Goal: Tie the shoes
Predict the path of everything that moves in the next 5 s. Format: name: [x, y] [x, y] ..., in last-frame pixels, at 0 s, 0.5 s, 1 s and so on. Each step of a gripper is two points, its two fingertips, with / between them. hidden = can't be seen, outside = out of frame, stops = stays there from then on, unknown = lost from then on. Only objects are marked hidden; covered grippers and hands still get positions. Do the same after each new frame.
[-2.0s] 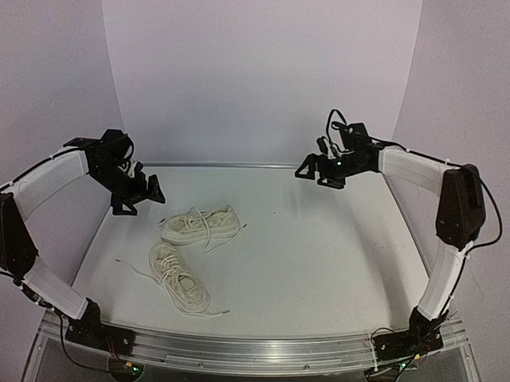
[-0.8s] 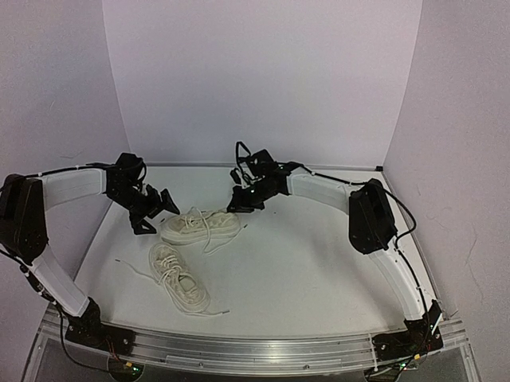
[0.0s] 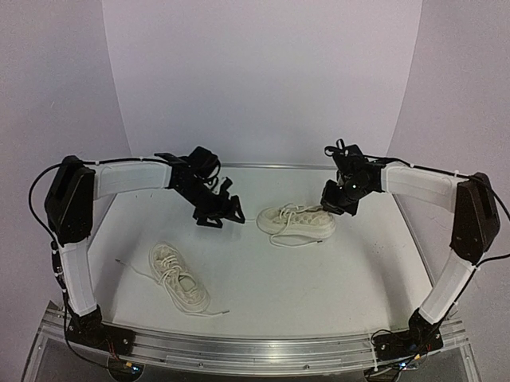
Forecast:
white lace-up sneaker: [296, 222] [302, 219] [300, 218] [300, 218] [300, 222] [300, 242] [297, 251] [296, 253] [296, 253] [296, 253] [280, 255]
left gripper: [222, 227]/[245, 222] [276, 240]/[286, 238] [291, 252]/[299, 247] [288, 258]/[293, 255] [241, 266]/[245, 264] [246, 252]/[250, 251] [254, 241]/[261, 240] [248, 220]/[266, 218] [251, 214]/[268, 213] [254, 220]/[271, 219] [239, 218]/[256, 217]
right gripper: [321, 205]/[324, 209] [323, 198]/[326, 202] [321, 196]/[324, 200] [320, 196]/[324, 200] [323, 204]/[325, 208] [325, 238]/[328, 240] [307, 251]/[317, 257] [294, 238]/[306, 247] [314, 210]/[328, 224] [310, 228]/[325, 239] [281, 240]/[296, 247]

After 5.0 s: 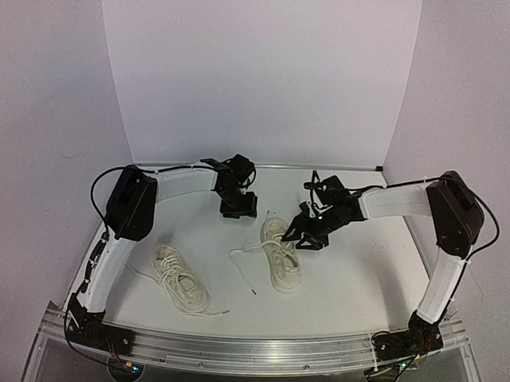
white lace-up sneaker: [280, 255] [267, 259] stops
left gripper: [239, 218]/[256, 217] [241, 214]/[258, 214] [239, 215]/[255, 215] [208, 206]/[227, 203] [198, 212]/[217, 210] [193, 220]/[211, 219] [197, 241]/[214, 240] [222, 272]/[235, 272] [227, 280]/[240, 284] [231, 285]/[240, 287] [235, 285]/[239, 285]
right gripper: [281, 240]/[296, 247] [268, 244]/[282, 252] [275, 195]/[286, 203] [258, 206]/[269, 211] [259, 215]/[271, 219] [267, 214]/[271, 215] [284, 205]/[287, 207] [305, 206]/[307, 207] [313, 209]/[316, 210] [316, 213]/[319, 216] [318, 202]/[319, 204]

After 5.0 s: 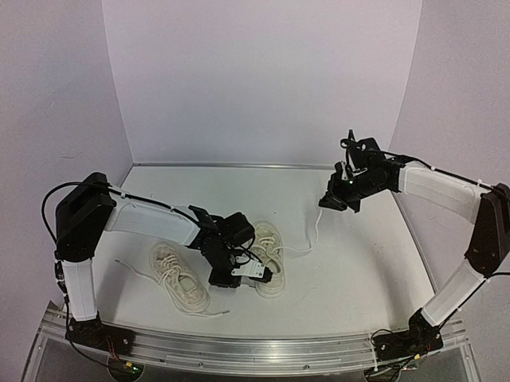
left gripper: [235, 286]/[238, 286] [241, 257]/[244, 257] [235, 265]/[238, 264] [225, 253]/[228, 251] [225, 221]/[228, 219] [237, 219]/[240, 216] [243, 216]/[245, 214] [253, 219]/[255, 216] [258, 230]/[260, 228] [264, 233]/[266, 231] [266, 238]/[269, 236]
right gripper: [319, 205]/[320, 206] [303, 166]/[305, 169] [224, 200]/[226, 203] [227, 190]/[239, 202] [255, 215]/[267, 221] [258, 229]/[269, 233] [259, 236]/[267, 239] [264, 238]/[268, 240] [265, 236]/[268, 238] [265, 234]/[268, 237] [269, 233]/[274, 235]

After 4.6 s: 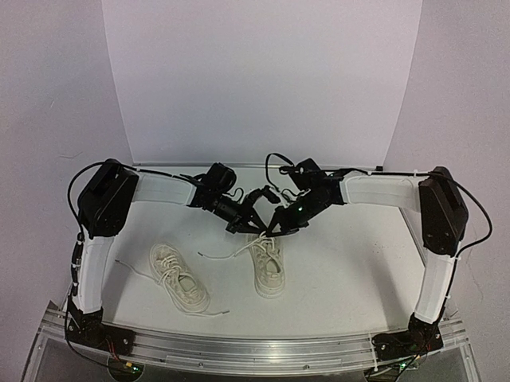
left gripper: [265, 233]/[267, 231] [267, 239]/[269, 236] [269, 244]/[271, 242] [271, 249]/[273, 247] [272, 249]/[275, 246] [272, 249]/[275, 245] [254, 241]/[260, 237] [228, 278]/[233, 274] [235, 286]/[240, 283] [233, 283]/[236, 281] [201, 251]/[204, 248]
right gripper: [265, 234]/[268, 236] [270, 232]/[275, 235] [274, 231]/[281, 234] [278, 231]/[287, 235] [277, 237]/[283, 242] [276, 237]/[280, 240] [276, 236]/[278, 239] [277, 236]/[279, 239] [277, 236]/[280, 238] [291, 231]/[293, 233] [353, 229]/[355, 232]

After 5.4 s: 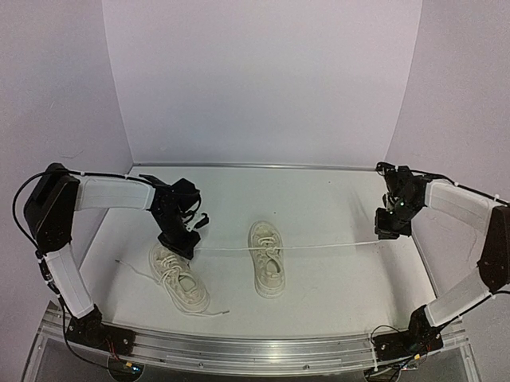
left gripper: [190, 259]/[193, 257] [190, 261]/[193, 259] [181, 256]/[184, 254] [184, 245]/[192, 242] [201, 231]/[219, 225] [210, 240]/[232, 233] [223, 257]/[242, 256] [235, 258]/[243, 257] [245, 248]/[249, 247] [262, 242]/[265, 240] [266, 238]/[270, 235]
right gripper: [378, 238]/[380, 240] [379, 255]/[381, 257] [379, 253]/[381, 255] [367, 235]/[377, 239] [347, 196]/[368, 205] [344, 176]/[364, 188] [343, 184]/[359, 195] [344, 184]/[358, 195] [333, 189]/[344, 196] [296, 203]/[305, 210] [276, 220]/[284, 227]

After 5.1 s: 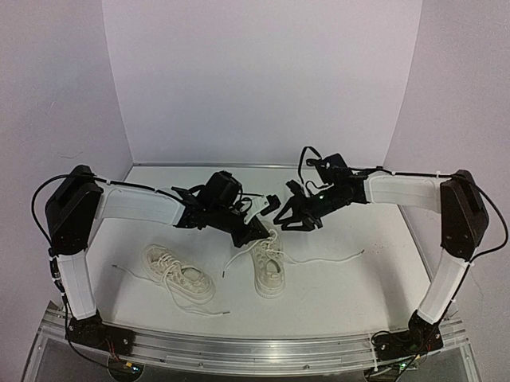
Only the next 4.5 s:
left gripper: [267, 237]/[270, 235] [267, 237]/[270, 235] [265, 240]/[268, 237] [263, 242]/[266, 239] [265, 240]/[268, 238] [272, 240]/[275, 236] [275, 240]/[277, 237] stops
right gripper: [273, 223]/[281, 229] [268, 230]/[275, 233] [268, 230]/[275, 233] [269, 230]/[275, 232] [269, 228]/[272, 230] [269, 226]/[272, 228] [270, 226]/[273, 228] [272, 226]/[274, 228] [302, 237]/[308, 240] [331, 247]/[342, 252]

